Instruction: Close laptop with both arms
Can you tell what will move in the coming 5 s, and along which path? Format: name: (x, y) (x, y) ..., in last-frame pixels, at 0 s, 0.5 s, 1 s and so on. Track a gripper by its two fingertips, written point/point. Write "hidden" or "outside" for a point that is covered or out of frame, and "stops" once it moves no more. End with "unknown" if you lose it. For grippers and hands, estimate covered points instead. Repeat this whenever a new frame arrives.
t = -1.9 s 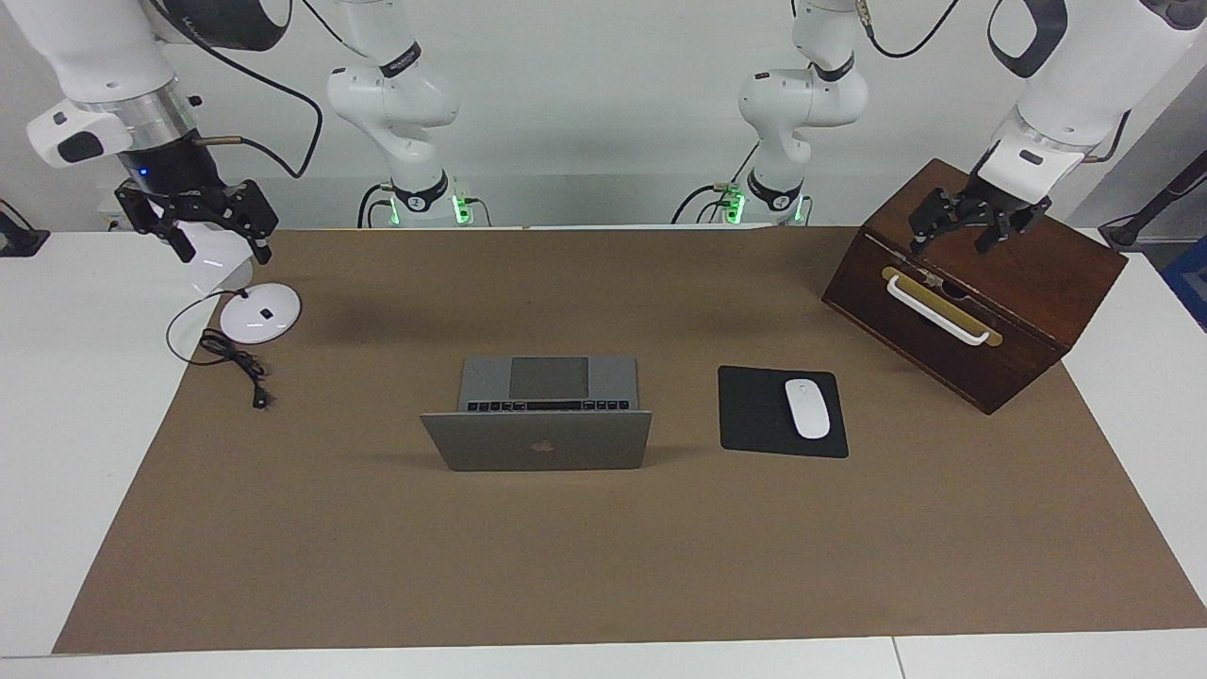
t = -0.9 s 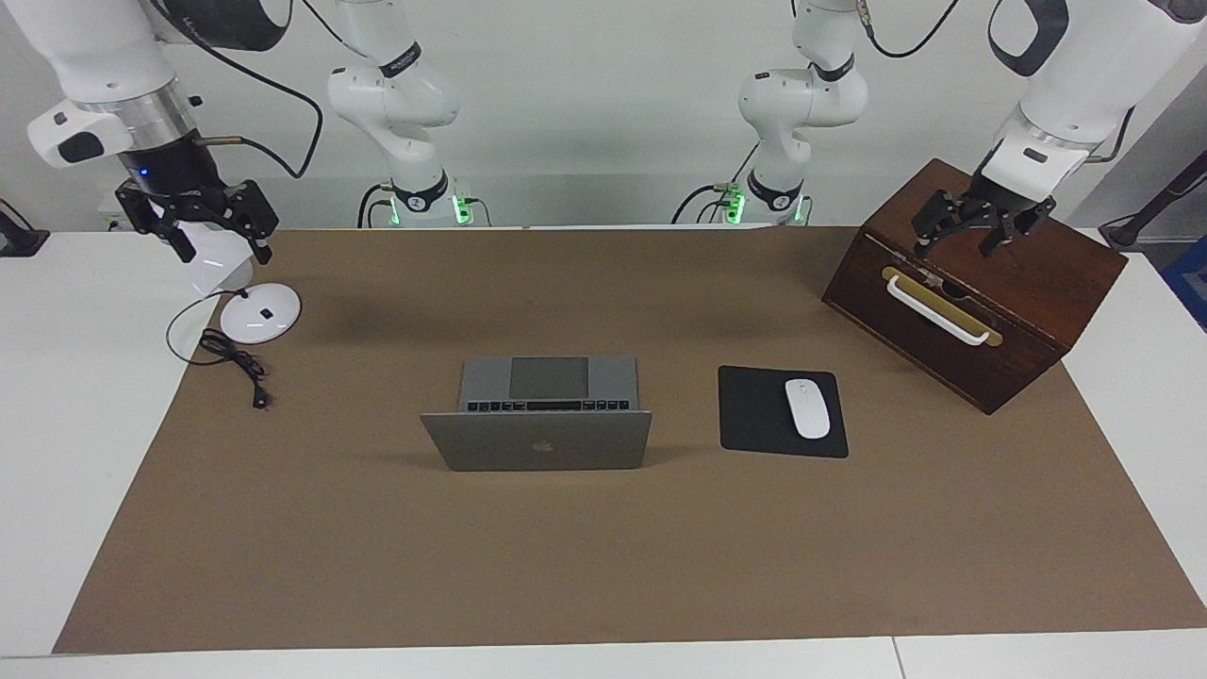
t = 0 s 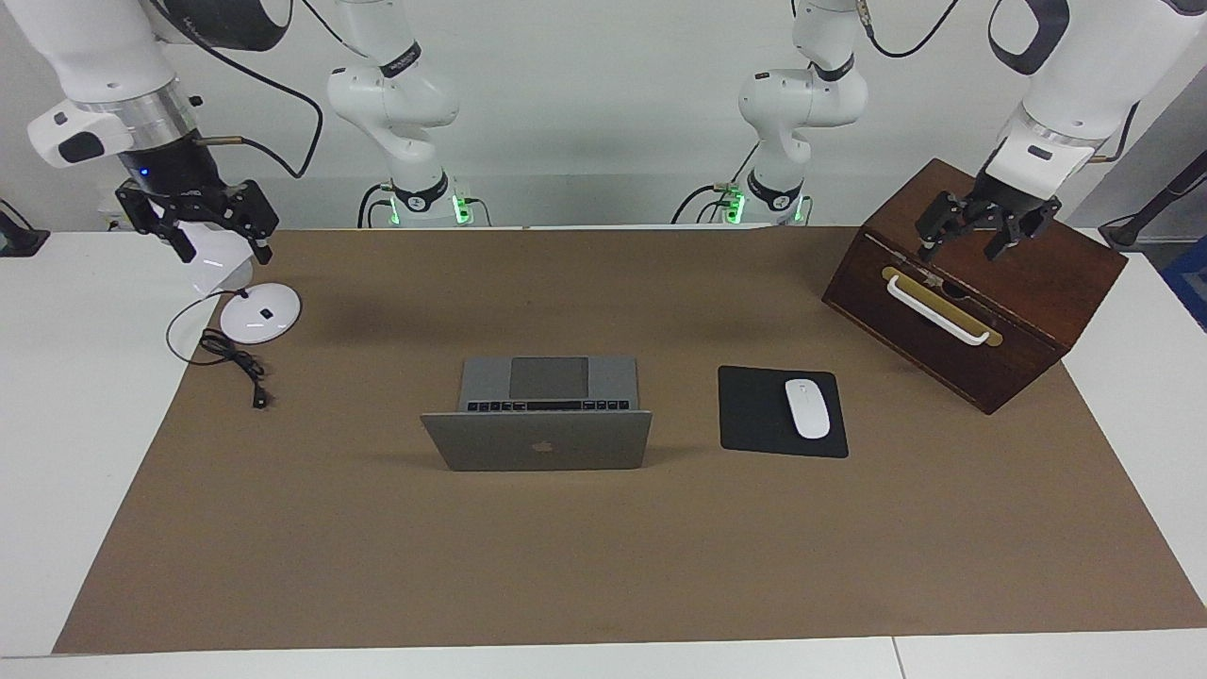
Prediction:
robot's left gripper: (928, 256)/(989, 254) (930, 257)/(987, 255) (955, 265)/(959, 265) (951, 268)/(952, 268) (905, 290)/(906, 290) (848, 306)/(849, 306) (795, 311)/(796, 311) (734, 316)/(734, 316) (680, 339)/(680, 339) (652, 345)/(653, 345) (635, 355)/(635, 355)
robot's right gripper: (193, 259)/(264, 260) (194, 280)/(245, 282) (202, 322)/(203, 322) (187, 373)/(188, 373) (202, 438)/(203, 438) (188, 492)/(189, 492) (250, 555)/(251, 555) (352, 557)/(353, 557) (409, 541)/(409, 541) (458, 527)/(459, 527) (497, 498)/(498, 498)

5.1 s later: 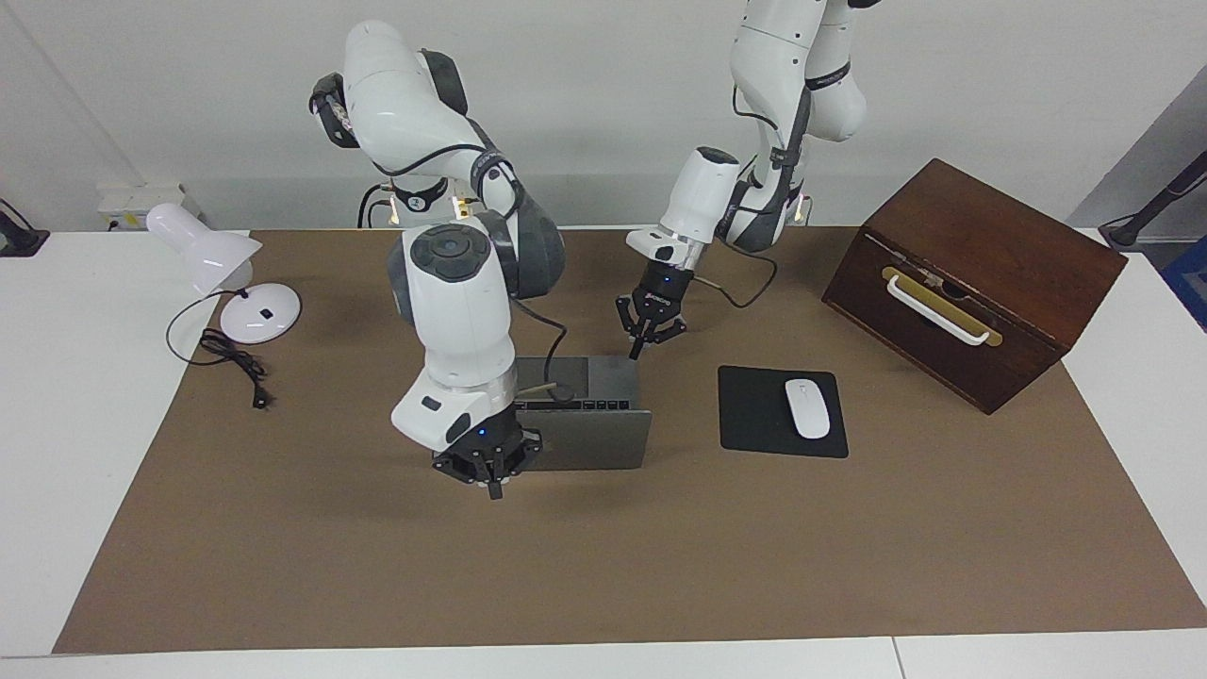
robot's right gripper: (495, 494)/(495, 493) (486, 475)/(487, 475) (486, 468)/(486, 468) (485, 467)/(486, 467) (483, 455)/(484, 455) (484, 431)/(484, 431) (484, 427)/(485, 427) (488, 425)/(488, 425) (485, 413)/(486, 413) (484, 403)/(485, 403) (485, 397)/(486, 397)

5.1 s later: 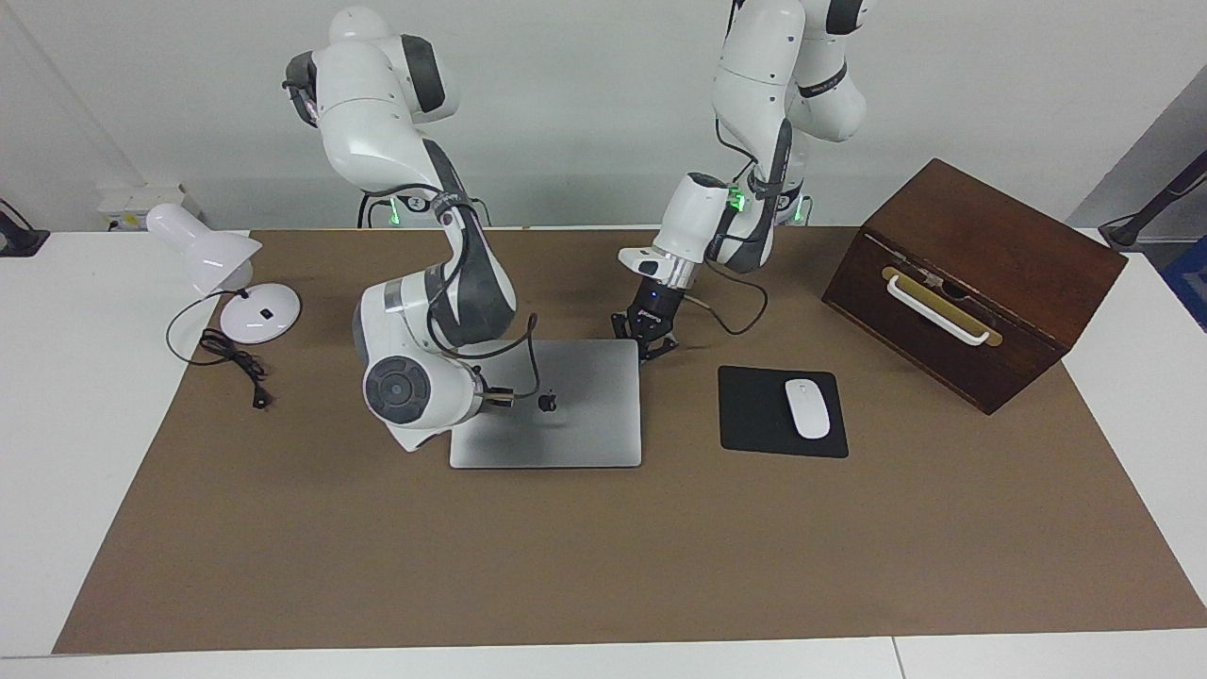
robot's left gripper: (627, 375)/(627, 376) (627, 375)/(627, 376) (627, 375)/(627, 376) (627, 375)/(627, 376) (627, 375)/(627, 376) (627, 376)/(627, 376) (628, 376)/(629, 377) (633, 379)/(634, 379) (652, 374)/(652, 374) (680, 331)/(680, 331) (714, 295)/(714, 296)
robot's right gripper: (485, 396)/(486, 396) (489, 390)/(489, 390) (488, 387)/(489, 387) (488, 386)/(489, 386) (494, 380)/(494, 380) (471, 364)/(471, 364) (431, 390)/(431, 390) (310, 373)/(314, 374) (236, 325)/(298, 331) (229, 303)/(303, 312) (226, 283)/(305, 290)

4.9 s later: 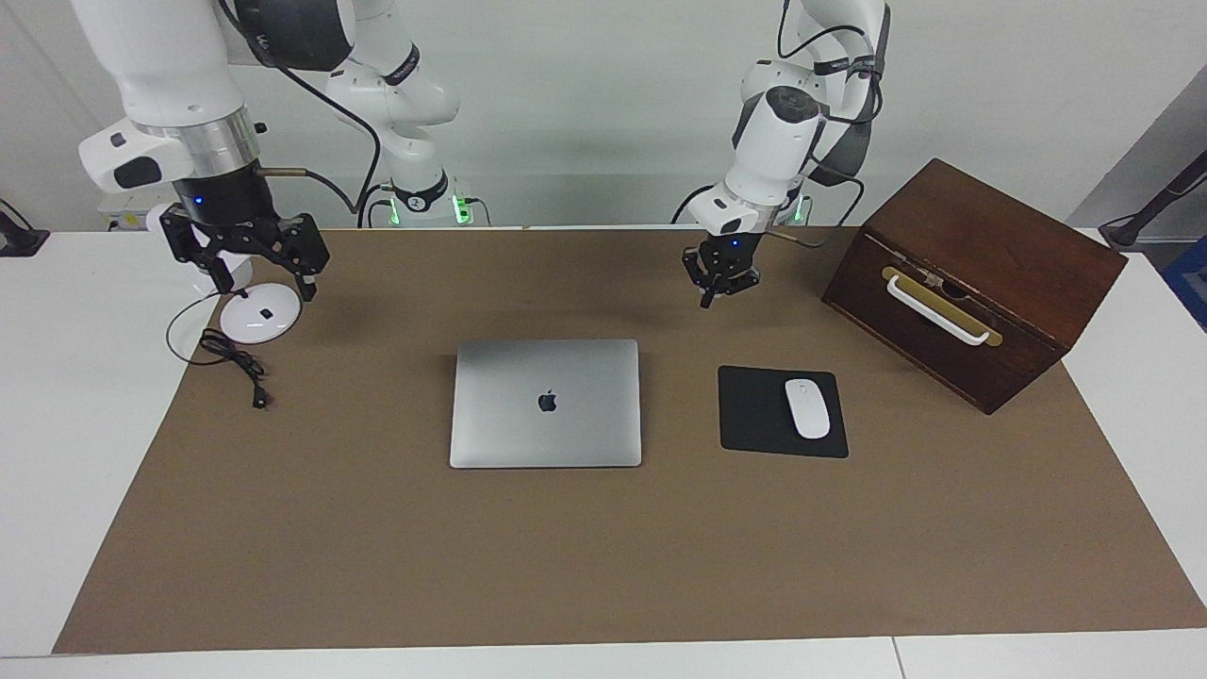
robot's left gripper: (704, 306)/(704, 306) (745, 285)/(745, 285) (779, 278)/(811, 283) (842, 266)/(899, 268) (924, 252)/(982, 249) (936, 240)/(994, 234) (921, 249)/(977, 243) (932, 254)/(991, 248) (947, 261)/(1005, 254) stops
robot's right gripper: (229, 290)/(306, 297) (223, 273)/(302, 279) (222, 245)/(300, 252) (197, 241)/(272, 250) (202, 236)/(276, 245) (205, 237)/(278, 246) (239, 257)/(309, 261) (248, 266)/(315, 270) (248, 266)/(315, 270) (248, 258)/(316, 262) (251, 244)/(319, 248)

